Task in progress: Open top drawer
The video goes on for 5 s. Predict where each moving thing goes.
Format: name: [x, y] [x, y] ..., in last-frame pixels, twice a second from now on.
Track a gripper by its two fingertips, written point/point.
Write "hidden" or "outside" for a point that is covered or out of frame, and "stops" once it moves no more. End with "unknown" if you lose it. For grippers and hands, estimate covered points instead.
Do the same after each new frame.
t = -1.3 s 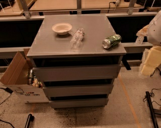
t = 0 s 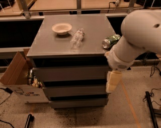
gray top drawer: [77, 71] [77, 71] [77, 71] [77, 71] [77, 71] [77, 71] [77, 71] [77, 72] [77, 73] [77, 77] [77, 80]
robot gripper with tan fingers: [105, 55]/[108, 92] [101, 56]/[103, 92] [96, 57]/[98, 91] [91, 60]/[92, 91] [86, 62]/[88, 92] [85, 64]/[87, 90] [85, 64]/[86, 87] [85, 65]/[87, 87] [84, 67]/[88, 89] [81, 74]/[88, 98] [81, 73]/[89, 100]

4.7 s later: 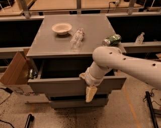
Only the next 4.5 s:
gray top drawer: [77, 79] [77, 81] [77, 84] [77, 86] [77, 86] [77, 86] [77, 86] [78, 87] [78, 89] [78, 89]
robot gripper with tan fingers: [80, 76]/[88, 102] [82, 71]/[89, 99] [83, 66]/[91, 97] [84, 65]/[91, 93] [84, 70]/[87, 89] [83, 76]/[84, 84] [81, 84]/[80, 89] [78, 90]/[78, 95] [78, 91]/[79, 96] [79, 89]/[80, 93]

